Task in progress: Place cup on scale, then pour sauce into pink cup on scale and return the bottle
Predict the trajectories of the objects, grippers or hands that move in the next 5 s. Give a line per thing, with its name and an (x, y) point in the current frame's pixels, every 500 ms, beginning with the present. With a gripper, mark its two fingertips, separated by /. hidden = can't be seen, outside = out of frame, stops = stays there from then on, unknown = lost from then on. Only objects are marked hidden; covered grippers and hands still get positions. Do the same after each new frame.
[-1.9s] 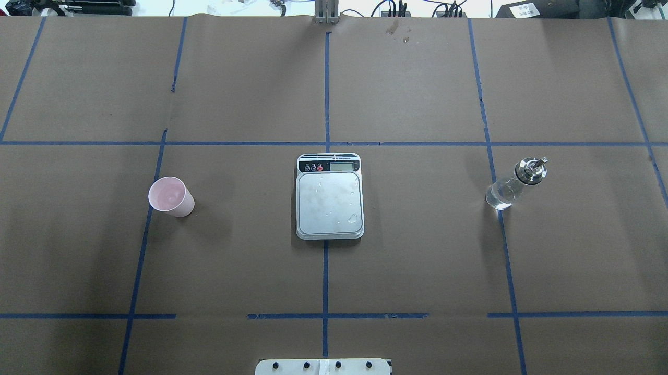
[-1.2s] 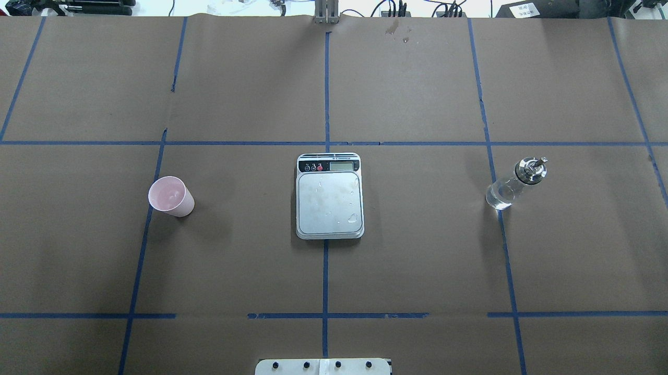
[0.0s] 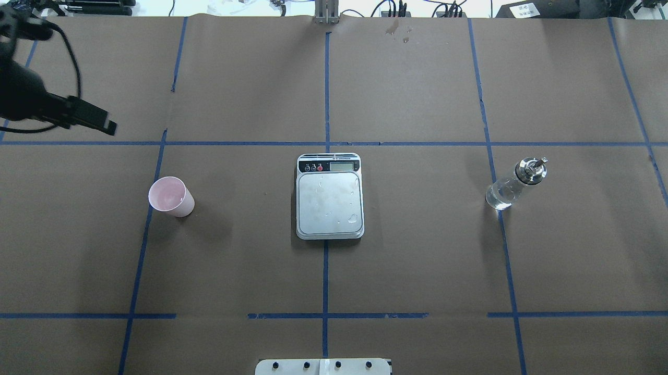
pink cup: (171, 197) (171, 197) (171, 197) (171, 197) (171, 197) (171, 197) (171, 197) (173, 197) (177, 199) (216, 177) (287, 168)
robot's left gripper: (78, 128)/(120, 134) (124, 164)/(164, 162) (129, 177)/(168, 175) (129, 179)/(168, 178) (128, 182)/(166, 181) (132, 188)/(171, 188) (138, 192)/(170, 193) (153, 194)/(161, 194) (157, 200)/(158, 200) (206, 173)/(208, 172) (269, 165)/(270, 164)
robot's right gripper: outside outside outside outside outside outside outside outside outside outside (638, 104)/outside

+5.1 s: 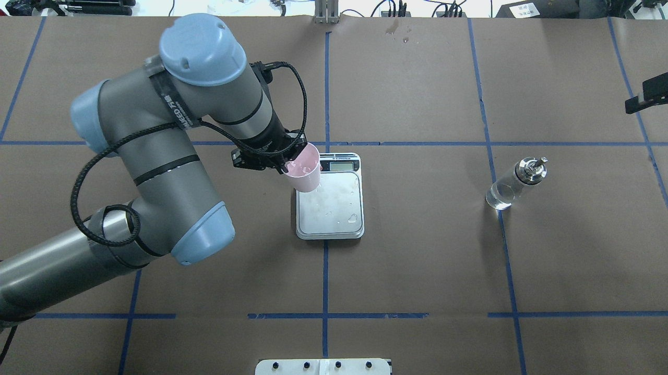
pink cup: (303, 167) (315, 176) (324, 183) stops
robot's left gripper: (277, 168)/(279, 167) (301, 177)/(302, 176) (306, 185)/(307, 184) (303, 187)/(313, 184) (291, 186)/(328, 176) (268, 160)/(315, 150) (237, 128)/(286, 121) (184, 121)/(233, 120) (152, 116)/(201, 120) stops
robot's right gripper: (631, 107)/outside (602, 120)/(649, 127) (586, 128)/(634, 136) (579, 135)/(627, 143) (568, 149)/(618, 156) (542, 183)/(594, 187) (539, 202)/(586, 202) (523, 205)/(566, 201) (499, 197)/(539, 192) (492, 194)/(532, 188) (496, 192)/(535, 185)

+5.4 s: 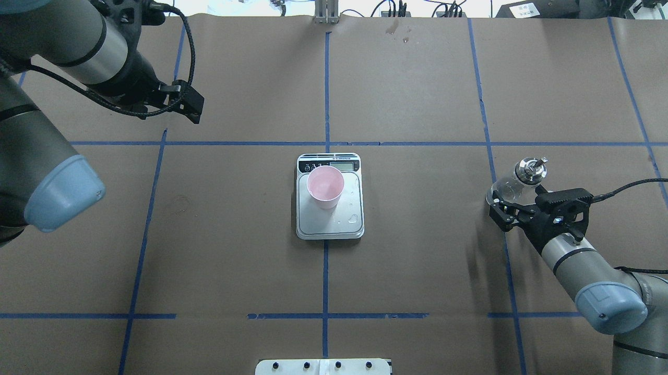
clear glass bottle with metal spout: (515, 184) (515, 184) (515, 184) (515, 184) (515, 178) (515, 151) (496, 126) (470, 108) (458, 100) (451, 107) (443, 131)
robot's left gripper: (148, 115)/(197, 120) (149, 115)/(197, 120) (149, 115)/(198, 120) (149, 115)/(198, 120) (150, 115)/(199, 119) (150, 115)/(199, 119) (146, 111)/(195, 115) (97, 84)/(147, 95) outside/(22, 69) outside outside
robot's right gripper: (496, 192)/(535, 186) (492, 193)/(532, 186) (489, 191)/(528, 184) (490, 185)/(529, 179) (490, 177)/(521, 171) (490, 156)/(517, 150) (476, 127)/(506, 120) (450, 110)/(480, 96) (442, 105)/(471, 87) (443, 109)/(470, 90) (437, 130)/(460, 110)

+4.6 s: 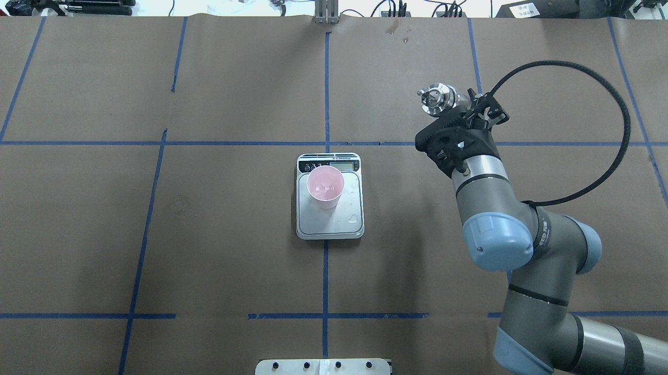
clear glass bottle with metal spout: (451, 108) (441, 134) (430, 139) (417, 141) (409, 143) (406, 142) (404, 142) (402, 143) (401, 144) stops
robot's right gripper: (442, 111)/(469, 92) (436, 132)/(458, 112) (426, 138)/(443, 118) (415, 140)/(426, 121) (414, 138)/(419, 120) (412, 136)/(412, 119) (411, 135)/(409, 119) (410, 134)/(408, 119) (410, 135)/(407, 119) (408, 138)/(405, 123) (406, 140)/(405, 125)

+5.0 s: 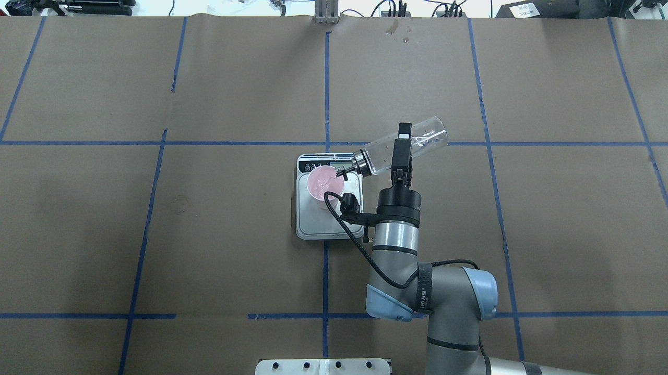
clear glass bottle with metal spout: (399, 147) (399, 149) (397, 149) (392, 145) (417, 138) (466, 133) (495, 135) (508, 145) (514, 152) (510, 157) (508, 159)
robot's right gripper: (406, 139)/(405, 125) (404, 141)/(406, 126) (399, 143)/(406, 127) (388, 138)/(407, 122) (395, 131)/(424, 118) (448, 130)/(479, 125) (471, 131)/(500, 134) (488, 140)/(516, 144) (494, 149)/(522, 152) (490, 154)/(517, 158) (489, 156)/(517, 159)

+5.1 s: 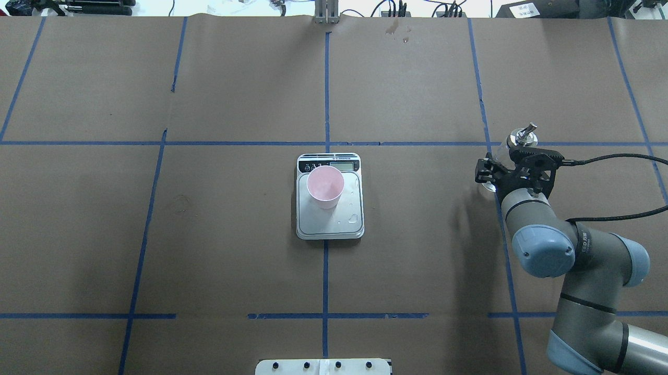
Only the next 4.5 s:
clear glass bottle with metal spout: (508, 159) (509, 159) (510, 159) (507, 170) stops
robot's right gripper: (489, 155)/(517, 159) (490, 155)/(518, 159) (490, 156)/(522, 159) (482, 160)/(523, 164) (480, 177)/(522, 179) (482, 203)/(528, 203) (500, 231)/(553, 227) (513, 205)/(572, 191) (578, 143)/(639, 121) (659, 109)/outside

